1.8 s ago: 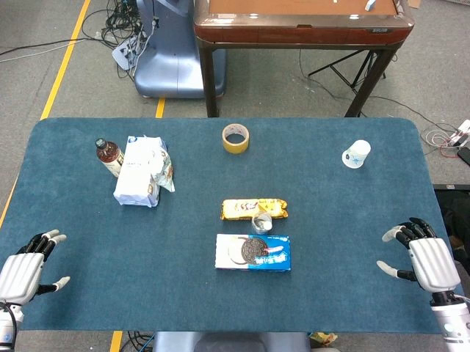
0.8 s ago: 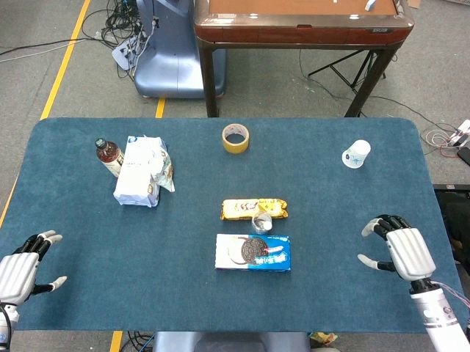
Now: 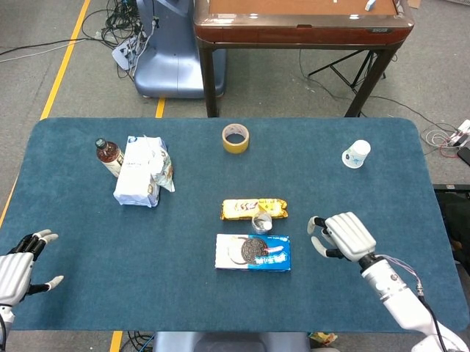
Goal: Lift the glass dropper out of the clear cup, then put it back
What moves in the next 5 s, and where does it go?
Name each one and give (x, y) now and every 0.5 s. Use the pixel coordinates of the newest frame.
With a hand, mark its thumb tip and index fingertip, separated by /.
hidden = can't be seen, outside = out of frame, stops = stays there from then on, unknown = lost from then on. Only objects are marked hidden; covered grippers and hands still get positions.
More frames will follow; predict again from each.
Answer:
glass dropper with white cap: (264, 224) (264, 224) (264, 224) (261, 224) (256, 223) (253, 222) (258, 224) stops
right robot hand: (312, 238)/(309, 232) (297, 231)/(291, 231) (285, 228)/(278, 230) (276, 226)/(269, 228) (269, 223)/(262, 224) (268, 219)/(261, 219) (279, 219)/(276, 210) (273, 231)/(274, 210) (260, 231)/(261, 213) (258, 228)/(258, 215) (256, 225)/(256, 216)

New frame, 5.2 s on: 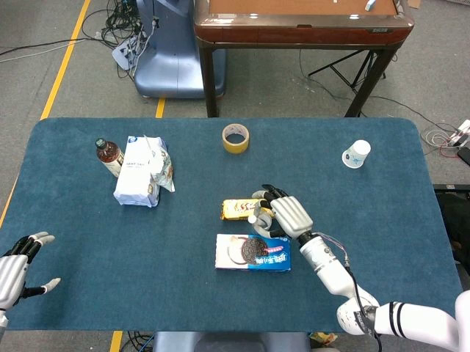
glass dropper with white cap: (257, 222) (258, 220) (260, 216) (270, 212) (284, 210) (290, 219) (300, 218) (294, 220) (301, 219) (299, 218) (302, 220)
left robot hand: (60, 279)/(54, 238) (60, 279)/(54, 238) (61, 279)/(55, 238) (62, 279)/(57, 238) (63, 280)/(59, 239) (65, 280)/(60, 240) (65, 281)/(61, 241) (65, 281)/(60, 241) (65, 281)/(61, 240) (64, 279)/(61, 241) (57, 269)/(59, 244)
right robot hand: (255, 224)/(256, 216) (256, 223)/(258, 213) (259, 220)/(261, 209) (270, 215)/(272, 204) (285, 213)/(287, 203) (291, 221)/(291, 212) (298, 222)/(299, 213) (295, 224)/(296, 215) (300, 223)/(300, 214) stops

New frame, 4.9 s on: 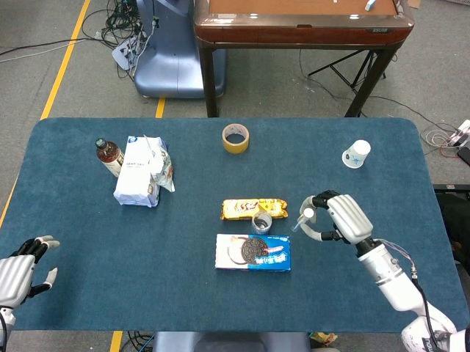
glass dropper with white cap: (303, 220) (297, 221) (304, 219) (294, 213) (280, 208) (273, 208) (268, 212) (266, 217) (265, 219) (265, 219) (262, 222)
right robot hand: (301, 223)/(302, 213) (297, 224)/(297, 215) (303, 224)/(303, 214) (294, 217)/(295, 208) (281, 212)/(281, 202) (274, 212)/(273, 202) (269, 217)/(268, 206) (265, 221)/(266, 210) (264, 223)/(265, 212) (264, 224)/(265, 212) (264, 229)/(267, 216)

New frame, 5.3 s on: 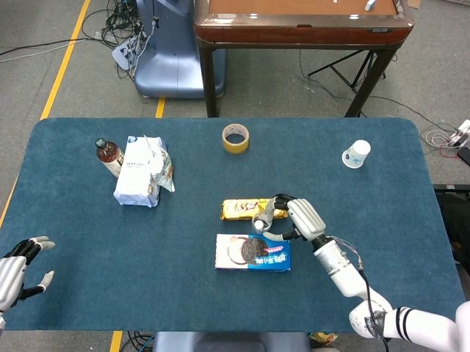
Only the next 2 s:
left robot hand: (53, 271)/(54, 245) (55, 271)/(57, 245) (59, 272)/(62, 245) (65, 270)/(67, 243) (68, 269)/(70, 243)
right robot hand: (264, 233)/(268, 219) (280, 234)/(285, 220) (333, 238)/(341, 224) (376, 251)/(387, 240) (386, 254)/(399, 243)

